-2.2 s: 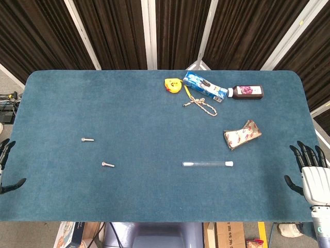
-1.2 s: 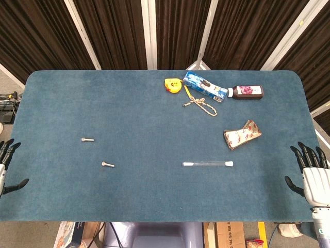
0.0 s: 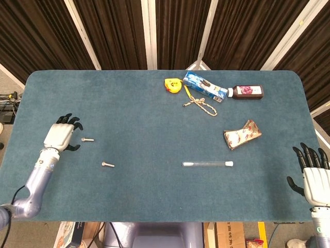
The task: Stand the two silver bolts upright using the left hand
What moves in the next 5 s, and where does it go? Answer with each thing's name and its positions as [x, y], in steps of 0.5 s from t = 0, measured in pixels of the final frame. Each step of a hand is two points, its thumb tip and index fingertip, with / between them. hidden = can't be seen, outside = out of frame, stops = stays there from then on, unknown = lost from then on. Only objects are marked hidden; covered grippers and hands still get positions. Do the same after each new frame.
left robot hand: [79, 146]/[82, 129] [86, 144]/[87, 132] [91, 142]/[92, 134] [91, 143]/[92, 136] [93, 142]/[94, 137] [93, 141]/[94, 137] [93, 139]/[93, 135] [94, 139]/[93, 135] [94, 139]/[93, 135] [94, 141]/[95, 128] [98, 146]/[103, 129]
right robot hand: [288, 177]/[293, 147] [289, 177]/[294, 147] [287, 176]/[292, 147] [287, 176]/[292, 146] [286, 176]/[291, 147] [285, 176]/[290, 147] [284, 176]/[289, 147] [283, 176]/[288, 147] stops

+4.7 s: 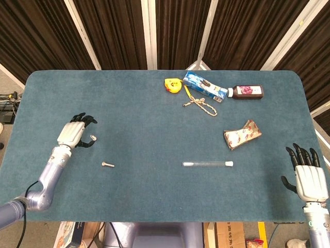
silver bolt: [108, 165] [108, 165] [108, 165] [108, 165] [108, 165] [108, 165] [108, 165] [108, 165] [113, 161] [118, 159] [119, 157]
left robot hand: [94, 141]/[97, 123] [101, 149]/[106, 133] [103, 159]/[108, 147] [106, 166]/[110, 157] [109, 168]/[112, 160] [111, 168]/[113, 163] [112, 168]/[113, 164] [112, 167]/[113, 164] [116, 164]/[117, 160] [120, 161]/[120, 157] [120, 158]/[119, 154]

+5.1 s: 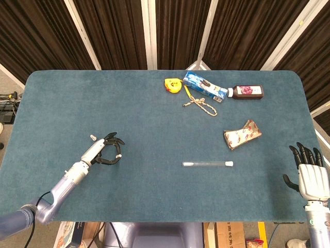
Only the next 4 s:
silver bolt: [119, 156] [118, 159] [116, 160] [116, 162] [114, 162] stops
left robot hand: [120, 158]/[119, 154] [120, 161]/[119, 157] [117, 163]/[117, 158] [116, 164]/[116, 160] [115, 164]/[114, 160] [114, 165]/[114, 159] [118, 161]/[121, 151] [110, 154]/[115, 139] [63, 158]/[64, 137]

